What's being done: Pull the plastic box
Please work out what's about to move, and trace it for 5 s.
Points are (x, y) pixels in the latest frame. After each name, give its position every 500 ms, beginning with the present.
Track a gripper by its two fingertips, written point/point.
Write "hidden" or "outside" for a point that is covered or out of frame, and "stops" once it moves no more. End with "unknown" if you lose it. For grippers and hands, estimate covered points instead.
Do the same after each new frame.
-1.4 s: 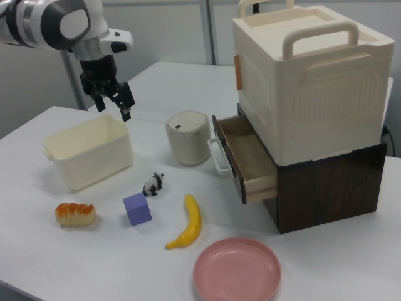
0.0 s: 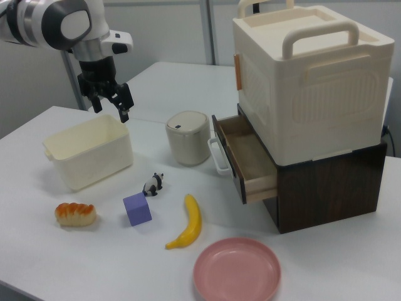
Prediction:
cream plastic box: (91, 151) (91, 151) (91, 151) (91, 151) (91, 151) (91, 151) (91, 151) (91, 151) (92, 154) (94, 158) (96, 161)
gripper: (125, 121)/(100, 112) (124, 122)/(99, 114) (123, 123)/(99, 114) (123, 126)/(97, 119) (116, 123)/(83, 125) (107, 124)/(78, 132) (103, 137)/(77, 148) (105, 138)/(81, 151) (107, 146)/(83, 159) (110, 155)/(83, 166) (111, 158)/(84, 169)

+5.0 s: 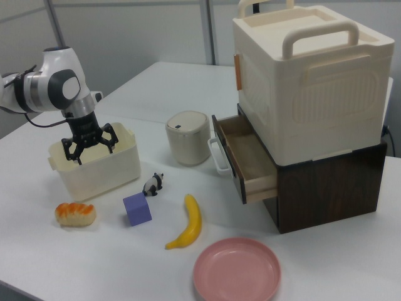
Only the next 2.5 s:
gripper: (111, 158)/(84, 168) (113, 162)/(85, 174) (115, 154)/(87, 164) (105, 131)/(74, 136) (118, 123)/(92, 117) (123, 127)/(100, 118)

